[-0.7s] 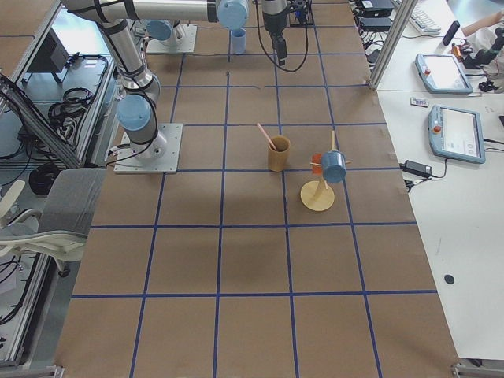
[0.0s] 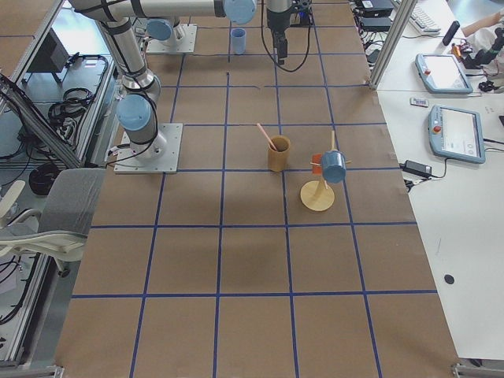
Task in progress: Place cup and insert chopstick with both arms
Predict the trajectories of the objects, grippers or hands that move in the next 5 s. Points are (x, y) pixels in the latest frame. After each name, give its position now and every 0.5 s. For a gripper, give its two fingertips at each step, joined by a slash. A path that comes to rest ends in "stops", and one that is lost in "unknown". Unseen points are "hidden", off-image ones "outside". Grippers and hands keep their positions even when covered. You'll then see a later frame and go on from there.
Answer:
light blue cup: (238, 41) (238, 41) (238, 41) (238, 41) (238, 41) (238, 41) (238, 41) (247, 39) (255, 44) (262, 59) (264, 68)
right gripper: (281, 65)/(281, 61) (279, 73)/(279, 69) (278, 81)/(278, 77) (268, 103)/(268, 99) (262, 120)/(262, 116) (257, 135)/(257, 131) (253, 142)/(253, 137) (256, 140)/(256, 135) (259, 138)/(259, 133) (260, 135)/(260, 132) (262, 123)/(263, 120)
left gripper: outside outside outside outside outside (242, 33)/(242, 29) (240, 44)/(240, 39) (248, 42)/(248, 37) (255, 45)/(255, 41) (262, 59)/(262, 54) (264, 67)/(264, 62)

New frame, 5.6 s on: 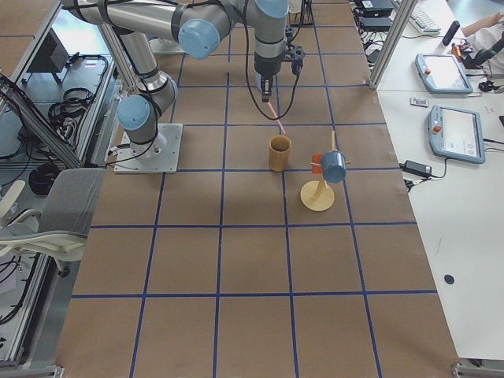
pink chopstick: (276, 117) (275, 95) (274, 74) (273, 57) (268, 57) (263, 57) (264, 61) (259, 73) stops
right gripper: (265, 102)/(266, 100) (266, 81)/(267, 79) (267, 59)/(268, 58) (266, 42)/(269, 40) (262, 41)/(264, 40) (258, 40)/(260, 39) (260, 44)/(262, 43) (264, 46)/(264, 43) (283, 51)/(283, 47) (293, 52)/(293, 48) (283, 53)/(283, 49)

